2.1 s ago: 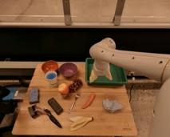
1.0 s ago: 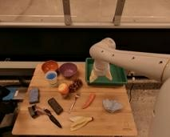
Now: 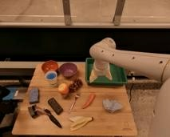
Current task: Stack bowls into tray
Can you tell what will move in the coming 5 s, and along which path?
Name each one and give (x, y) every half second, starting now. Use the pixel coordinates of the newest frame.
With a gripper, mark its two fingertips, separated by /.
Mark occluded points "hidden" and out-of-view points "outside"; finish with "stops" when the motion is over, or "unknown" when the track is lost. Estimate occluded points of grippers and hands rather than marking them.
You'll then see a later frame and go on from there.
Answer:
robot's right gripper: (93, 80)/(111, 78) (84, 76)/(101, 71) (70, 67)/(86, 61) (68, 66)/(84, 60) (66, 63)/(81, 58) (64, 59)/(79, 54) (65, 63)/(79, 59) (60, 62)/(73, 58) (55, 64)/(67, 59) (49, 69)/(61, 64) (51, 70)/(59, 67)

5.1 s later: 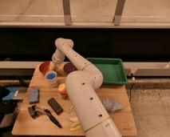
red bowl: (48, 68) (47, 69) (47, 68) (53, 61) (64, 58) (70, 61) (72, 65) (72, 69) (73, 70) stops
cup with blue contents: (52, 78) (55, 79) (57, 80) stops
robot's right gripper: (51, 69)/(58, 67) (54, 67)/(55, 67) (55, 63)/(56, 62) (61, 56)/(61, 56) (74, 53)/(75, 53) (80, 57)/(81, 57) (79, 62)/(82, 61) (75, 66)/(86, 64) (74, 66)/(87, 64) (73, 66)/(85, 64) (70, 67)/(82, 65)

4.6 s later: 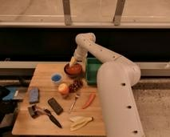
red bowl: (73, 70) (73, 70) (74, 69) (72, 70) (71, 71) (70, 72) (70, 72) (69, 72) (66, 72) (65, 69) (71, 61)
purple bowl: (73, 71) (73, 71) (74, 70) (72, 71) (71, 72) (70, 73) (70, 73) (69, 73) (67, 73) (65, 71) (71, 62)
cup with blue contents: (57, 80) (57, 80) (57, 80) (57, 80) (57, 80) (57, 80) (57, 80) (56, 80) (56, 81) (54, 84) (54, 84)
robot's right gripper: (72, 65)/(84, 63) (70, 67)/(82, 65) (69, 70)/(82, 68) (68, 71)/(81, 70) (67, 67)/(80, 66) (68, 66)/(80, 64) (71, 69)/(83, 67) (71, 72)/(82, 71) (75, 72)/(77, 72) (74, 66)/(75, 66) (79, 56)/(80, 56)

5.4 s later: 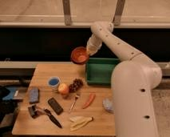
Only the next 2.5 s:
red bowl: (80, 55) (92, 59) (99, 63) (98, 69) (99, 71) (100, 73)
purple bowl: (80, 56) (92, 60) (99, 64) (98, 70) (99, 72) (100, 73)
robot's right gripper: (90, 54)/(91, 54) (106, 56)/(107, 56) (106, 64)/(113, 67) (101, 66)/(114, 73) stops

